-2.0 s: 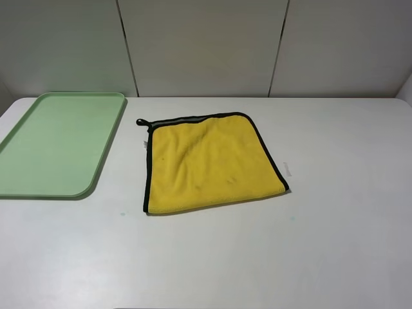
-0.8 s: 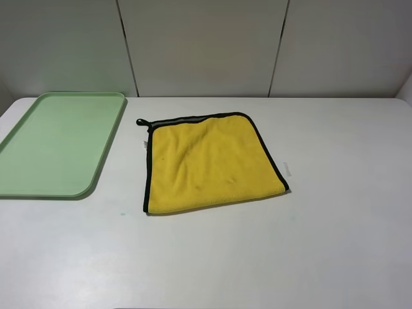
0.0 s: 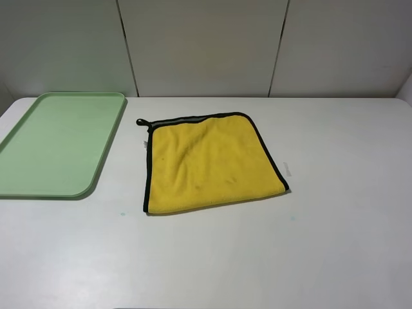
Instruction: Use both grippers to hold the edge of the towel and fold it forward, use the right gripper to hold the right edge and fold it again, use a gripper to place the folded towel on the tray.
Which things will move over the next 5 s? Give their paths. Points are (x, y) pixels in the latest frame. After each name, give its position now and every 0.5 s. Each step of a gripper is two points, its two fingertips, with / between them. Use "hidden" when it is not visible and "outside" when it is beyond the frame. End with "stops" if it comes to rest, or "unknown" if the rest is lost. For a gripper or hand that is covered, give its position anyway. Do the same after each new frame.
left gripper: outside outside (41, 218)/(15, 158) (76, 220)/(57, 167) (102, 221)/(88, 173) (119, 221)/(110, 177) (136, 220)/(132, 180) (150, 216)/(148, 179) (152, 212)/(151, 176) stops
right gripper: outside (411, 229)/(388, 143) (330, 187)/(337, 121) (302, 194)/(311, 150) (286, 200)/(294, 165) (279, 205)/(286, 169) (272, 210)/(277, 174) (269, 208)/(273, 174) (271, 196)/(277, 167) (270, 191)/(277, 167) (272, 198)/(278, 176)

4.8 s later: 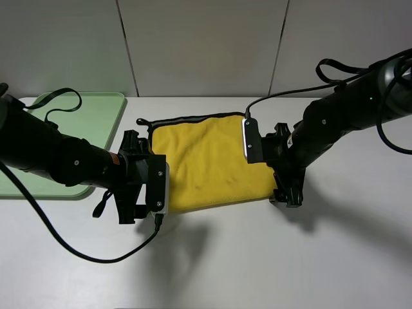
yellow towel with black trim: (208, 162) (208, 162) (208, 162) (207, 161) (208, 159) (211, 154) (215, 153) (217, 158) (216, 162) (213, 160) (209, 155)
left gripper: (152, 212)/(151, 176) (152, 211)/(151, 181) (151, 202)/(151, 196) (150, 201)/(150, 196) (149, 196)/(149, 191) (144, 170)/(144, 165) (139, 155)/(139, 149) (145, 149)/(145, 144) (155, 151)/(155, 146) (156, 145)/(155, 140) (153, 137)/(150, 132)
right gripper: (271, 199)/(277, 174) (273, 195)/(279, 180) (281, 191)/(282, 184) (279, 187)/(281, 182) (282, 177)/(283, 172) (296, 155)/(298, 149) (306, 139)/(308, 133) (297, 137)/(300, 132) (279, 139)/(281, 134) (272, 138)/(274, 133) (270, 135)/(272, 130)

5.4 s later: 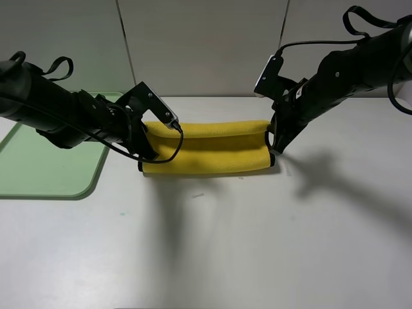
left gripper: (147, 131)/(144, 126) (154, 142)/(139, 126) (157, 149)/(134, 127) (153, 152)/(130, 130) (152, 149)/(130, 129) (151, 148)/(129, 128) (151, 147)/(129, 128) (151, 146)/(128, 129) (148, 147)/(117, 141) (154, 146)/(118, 147) (165, 143)/(128, 149)
right gripper: (268, 129)/(270, 125) (261, 137)/(266, 127) (264, 139)/(267, 127) (279, 132)/(276, 122) (343, 149)/(338, 137) outside outside outside outside outside outside

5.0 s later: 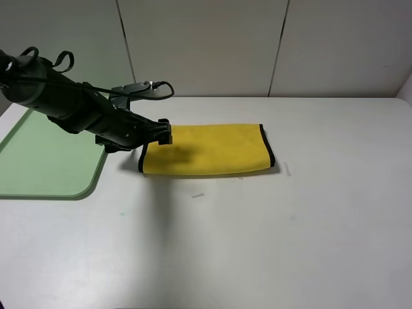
yellow towel with black trim: (206, 149) (206, 149) (206, 149) (206, 149) (208, 151) (211, 152) (213, 152) (209, 147) (203, 138) (197, 129) (199, 126)
left gripper: (165, 143)/(128, 149) (165, 145)/(130, 150) (162, 147)/(136, 150) (157, 148)/(143, 151) (159, 150)/(149, 152) (161, 151)/(154, 153) (163, 147)/(157, 148) (163, 130)/(157, 132) (165, 110)/(158, 111) (169, 91)/(163, 92) (178, 87)/(172, 87)

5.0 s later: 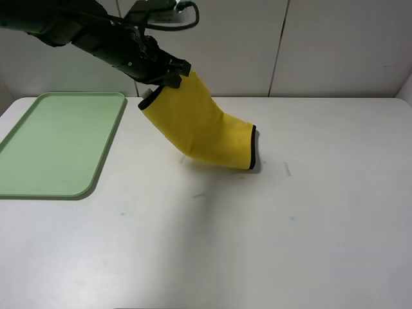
yellow towel with black trim: (198, 125) (210, 134) (222, 142) (228, 144) (232, 142) (232, 142) (232, 142) (232, 142) (234, 143) stops
left gripper: (176, 86)/(170, 86) (199, 106)/(193, 106) (222, 127)/(216, 127) (240, 130)/(221, 125) (258, 127)/(219, 112) (243, 124)/(193, 106) (228, 129)/(176, 113) (224, 147)/(181, 135) (225, 155)/(187, 144) (227, 156)/(195, 147) (226, 155)/(206, 150)

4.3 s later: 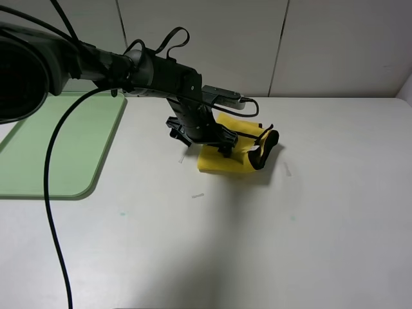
yellow towel with black trim: (236, 144) (237, 144) (237, 144) (233, 143) (175, 129) (125, 125) (93, 122) (84, 123) (81, 125) (77, 127) (77, 127)
left gripper: (227, 156)/(191, 146) (227, 155)/(201, 149) (226, 154)/(212, 152) (220, 152)/(213, 152) (164, 129)/(158, 127) (114, 124)/(108, 121) (81, 122)/(75, 120) (75, 124)/(58, 118) (74, 125)/(44, 117) (73, 126)/(29, 114) (71, 108)/(19, 95)

